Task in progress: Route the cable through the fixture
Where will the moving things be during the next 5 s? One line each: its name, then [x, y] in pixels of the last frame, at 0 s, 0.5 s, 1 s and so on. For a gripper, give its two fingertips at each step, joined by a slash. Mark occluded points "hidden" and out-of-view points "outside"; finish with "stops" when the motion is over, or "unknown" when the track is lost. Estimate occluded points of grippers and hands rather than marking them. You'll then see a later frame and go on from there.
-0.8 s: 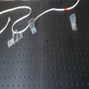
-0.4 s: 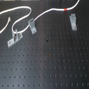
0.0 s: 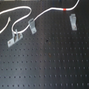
white cable with red band: [34, 20] [34, 19] [35, 18] [35, 17] [35, 16] [35, 16] [35, 15] [35, 15] stops
robot gripper: outside outside [80, 3]/[79, 2] [77, 5]/[77, 3] [74, 9]/[74, 7] [73, 13]/[73, 11] [72, 14]/[72, 12] [70, 15]/[70, 13] [69, 15]/[69, 14] [68, 16]/[68, 14] [67, 17]/[66, 15]

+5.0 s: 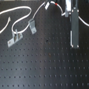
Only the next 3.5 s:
robot gripper: [67, 17]/[66, 15] [67, 17]/[67, 16] [67, 18]/[67, 16] [67, 19]/[67, 17] [67, 20]/[67, 18] [67, 20]/[67, 18] [66, 21]/[66, 20] [65, 22]/[64, 21]

